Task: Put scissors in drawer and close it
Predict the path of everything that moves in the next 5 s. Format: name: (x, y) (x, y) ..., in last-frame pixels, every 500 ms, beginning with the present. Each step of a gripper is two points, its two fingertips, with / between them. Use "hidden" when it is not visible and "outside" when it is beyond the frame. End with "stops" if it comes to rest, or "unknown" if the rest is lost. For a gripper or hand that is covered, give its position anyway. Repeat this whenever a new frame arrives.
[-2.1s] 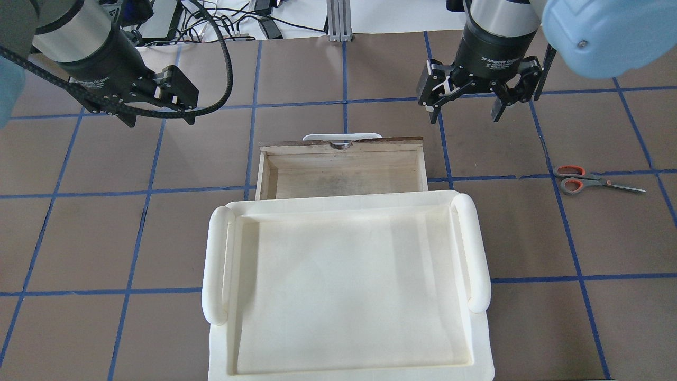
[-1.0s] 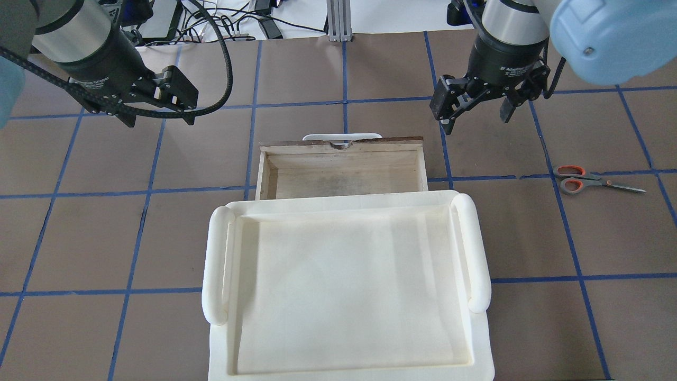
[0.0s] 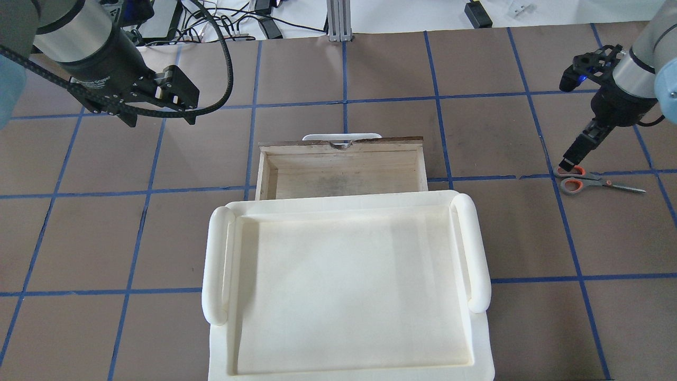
orange and grey scissors: (594, 181) (594, 181) (594, 181) (594, 181) (594, 181) (596, 180) (598, 178) (600, 176) (612, 164) (633, 119) (578, 92)
robot's right gripper: (567, 166)/(592, 142) (614, 180)/(617, 148) (615, 181)/(610, 147) (604, 188)/(597, 155) (603, 190)/(596, 160) (602, 191)/(596, 164) (602, 188)/(598, 172) (603, 185)/(601, 174) (625, 166)/(622, 153) (655, 124)/(652, 109) (586, 97)/(584, 82)

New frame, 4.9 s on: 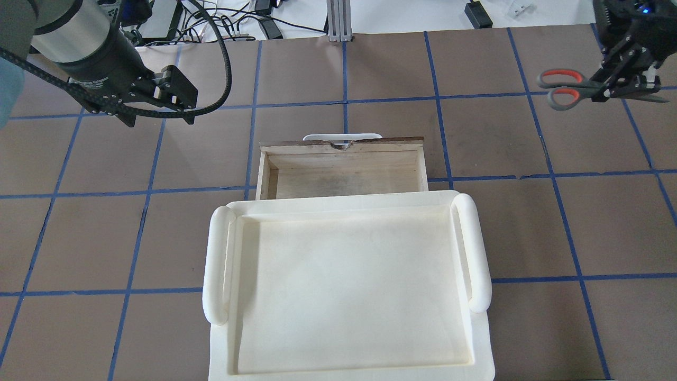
orange and grey scissors: (594, 91) (471, 102) (396, 127) (333, 161) (334, 171) (335, 174) (335, 179) stops
robot's left gripper: (137, 120)/(191, 117) (136, 120)/(191, 117) (135, 120)/(190, 117) (134, 120)/(189, 117) (134, 120)/(189, 117) (135, 120)/(190, 116) (133, 121)/(188, 118) (132, 121)/(187, 117) (134, 120)/(188, 116) (152, 104)/(205, 99) (200, 94)/(249, 89)
robot's right gripper: (602, 98)/(599, 83) (475, 109)/(475, 94) (374, 139)/(375, 124) (337, 168)/(337, 155) (338, 178)/(339, 165) (340, 180)/(340, 167) (343, 182)/(345, 147) (370, 147)/(380, 104) (441, 112)/(470, 72) (473, 100)/(524, 76) (465, 92)/(525, 84)

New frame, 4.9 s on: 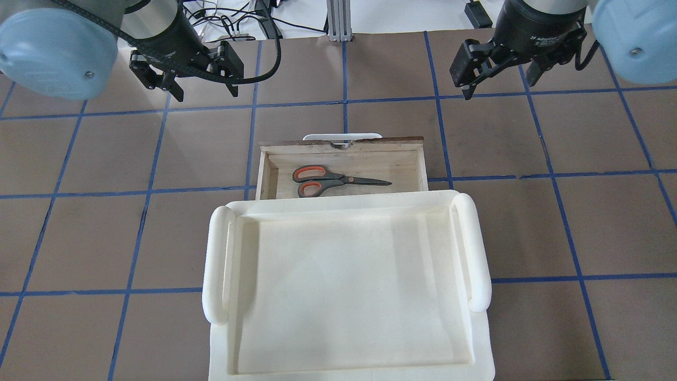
robot's left gripper: (194, 94)/(243, 89) (240, 94)/(286, 90) (266, 104)/(308, 102) (288, 120)/(328, 116) (294, 128)/(332, 123) (293, 134)/(331, 129) (290, 138)/(328, 131) (290, 141)/(329, 133) stops
robot's right gripper: (467, 93)/(526, 84) (460, 89)/(520, 84) stops

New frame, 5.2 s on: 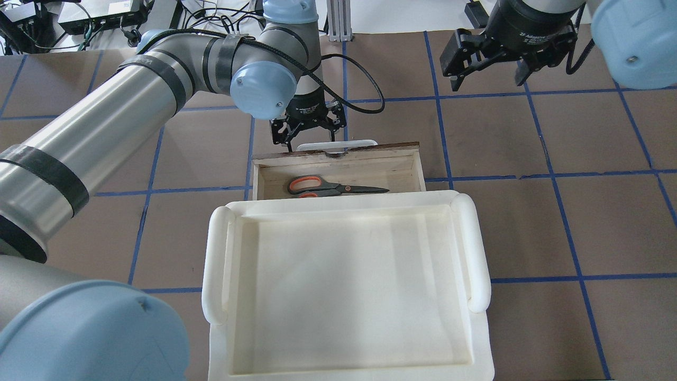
orange and grey scissors: (332, 189) (332, 190) (332, 196) (332, 201) (332, 206) hidden hidden hidden hidden hidden hidden
wooden drawer with white handle: (338, 184) (338, 185) (338, 190) (338, 197) (338, 202) (340, 212) (342, 223) hidden hidden hidden hidden
robot's left gripper: (291, 149)/(330, 138) (292, 155)/(331, 145) (291, 161)/(330, 151) (291, 167)/(331, 158) (290, 170)/(331, 160) (290, 175)/(332, 166) (293, 183)/(335, 176) (290, 192)/(334, 185) (290, 200)/(335, 195) stops

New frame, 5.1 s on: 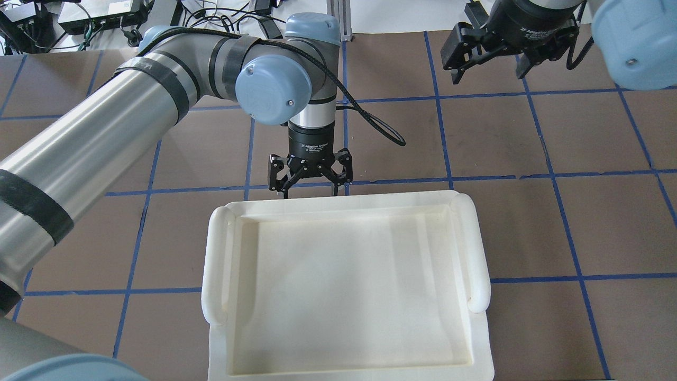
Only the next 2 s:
robot's left gripper: (287, 200)/(331, 195) (265, 154)/(310, 147) (213, 100)/(262, 95) (151, 73)/(203, 71) (143, 89)/(195, 89)

